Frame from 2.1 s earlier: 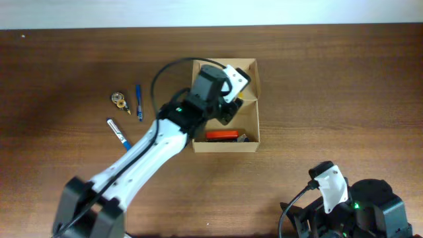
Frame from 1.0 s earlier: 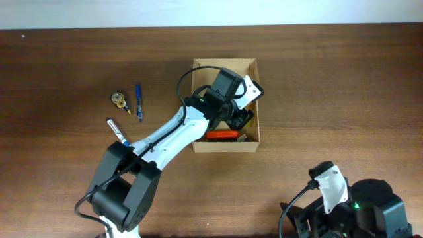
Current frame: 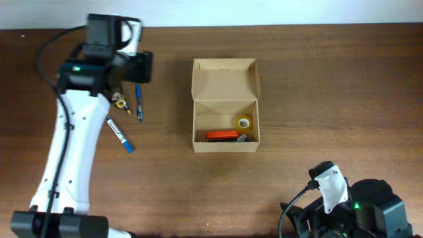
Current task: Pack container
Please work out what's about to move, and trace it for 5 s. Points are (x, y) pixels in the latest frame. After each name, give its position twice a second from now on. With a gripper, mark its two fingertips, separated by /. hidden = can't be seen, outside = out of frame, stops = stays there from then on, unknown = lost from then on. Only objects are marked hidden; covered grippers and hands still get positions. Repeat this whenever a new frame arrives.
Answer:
correction tape dispenser: (120, 102) (120, 102) (120, 102) (120, 102) (120, 102) (120, 102) (120, 102) (123, 99) (132, 79) (168, 82) (215, 111)
robot's left gripper: (122, 60)/(149, 64) (100, 92)/(124, 85) (110, 107)/(131, 100) (110, 102)/(130, 94) (114, 106)/(132, 99) (110, 106)/(126, 98) (111, 102)/(127, 94) (115, 102)/(127, 96) (117, 93)/(128, 88) (168, 54)/(182, 56) (231, 101)/(236, 115)

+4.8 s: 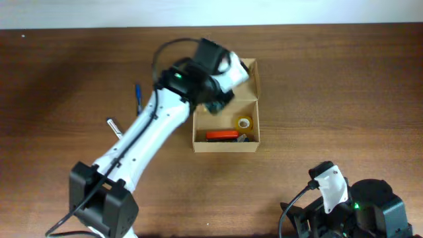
correction tape dispenser: (213, 104) (219, 120) (209, 118) (210, 118) (216, 117) stops
blue ballpoint pen: (139, 102) (139, 102) (139, 102) (139, 102) hidden (139, 102) (139, 102) (139, 102) (139, 102) (140, 102) (139, 91)
robot's left gripper: (219, 86)/(228, 97) (232, 113)/(234, 126) (220, 109)/(223, 121) (220, 106)/(224, 125) (222, 78)/(231, 99) (147, 67)/(167, 77) (124, 92)/(144, 93) (129, 104)/(147, 103) (133, 104)/(149, 103) (138, 106)/(146, 105) (141, 105)/(142, 105)

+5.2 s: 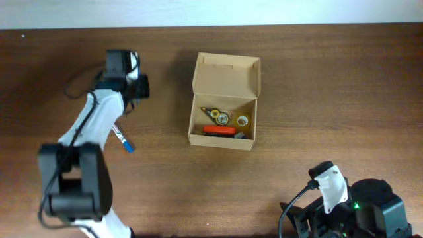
blue ballpoint pen: (137, 83) hidden hidden hidden hidden (215, 119) stops
robot's left gripper: (138, 86)/(140, 86) (206, 80)/(207, 81) (219, 111)/(219, 112) (217, 113)/(218, 126) (217, 100)/(220, 116) (143, 68)/(162, 80) (104, 92)/(123, 89) (121, 118)/(135, 112) (124, 134)/(137, 127) (117, 138)/(129, 130) (111, 137)/(122, 127)

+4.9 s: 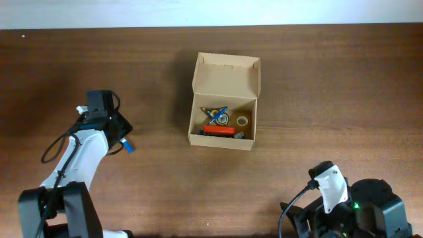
robot's left gripper: (111, 138)/(123, 128) (113, 135)/(124, 125) (115, 137)/(126, 128) (116, 136)/(125, 128) (116, 136)/(125, 128) (115, 137)/(121, 131) (116, 138)/(118, 136) (143, 75)/(146, 75) (219, 90)/(220, 93) (229, 109)/(229, 112) (228, 109)/(228, 121)

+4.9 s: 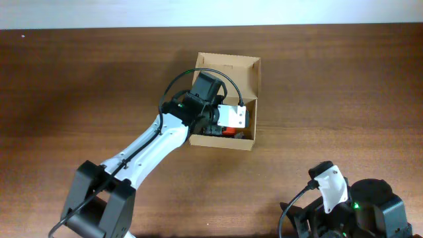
yellow tape roll: hidden (243, 121) (243, 121) (243, 121) (243, 121) (243, 121) (243, 121) (242, 121) (238, 118) (235, 119) (233, 120)
correction tape dispenser: hidden hidden (217, 116) (217, 116) (217, 116) (217, 116) (217, 116) (216, 116) (212, 117) (210, 118) (208, 120)
cardboard box with hinged lid: (225, 102) (225, 102) (225, 102) (225, 102) (225, 102) (225, 102) (225, 102) (224, 101) (219, 98) (216, 101) (214, 105)
robot's left gripper: (228, 115)/(228, 118) (229, 93)/(232, 126) (188, 45)/(215, 70) (169, 50)/(192, 64) (168, 55)/(168, 55) (173, 56)/(173, 56) (183, 47)/(183, 47) (192, 63)/(192, 63) (199, 56)/(199, 56) (199, 48)/(199, 48) (202, 42)/(202, 42)
robot's right gripper: (282, 205)/(313, 183) (282, 205)/(313, 183) (282, 205)/(313, 183) (281, 205)/(312, 184) (276, 170)/(297, 155) (275, 99)/(275, 99) (282, 78)/(282, 78) (253, 85)/(253, 85) (241, 77)/(241, 77) (238, 70)/(238, 70) (245, 69)/(245, 69)

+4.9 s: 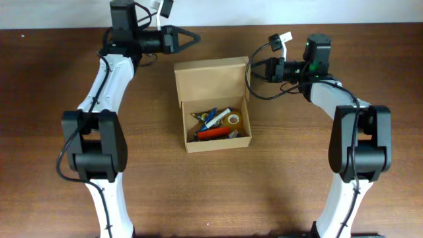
cardboard box with hinged lid: (214, 104) (215, 107) (215, 111) (215, 113) (216, 116) (216, 120) stops
robot's left gripper: (200, 38)/(200, 38) (207, 51)/(207, 51) (204, 72)/(204, 72) (199, 78)/(199, 78) (207, 81)/(207, 81) (208, 82)/(208, 82) (196, 77)/(196, 77) (188, 109)/(188, 109) (190, 128)/(190, 128) (191, 134)/(191, 134) (170, 117)/(170, 117)
robot's right gripper: (245, 69)/(245, 69) (245, 72)/(245, 72) (242, 78)/(242, 78) (243, 68)/(243, 68) (245, 60)/(245, 60) (250, 47)/(250, 47) (258, 42)/(258, 42) (246, 91)/(246, 91) (245, 121)/(245, 121) (245, 127)/(245, 127) (255, 120)/(255, 120)

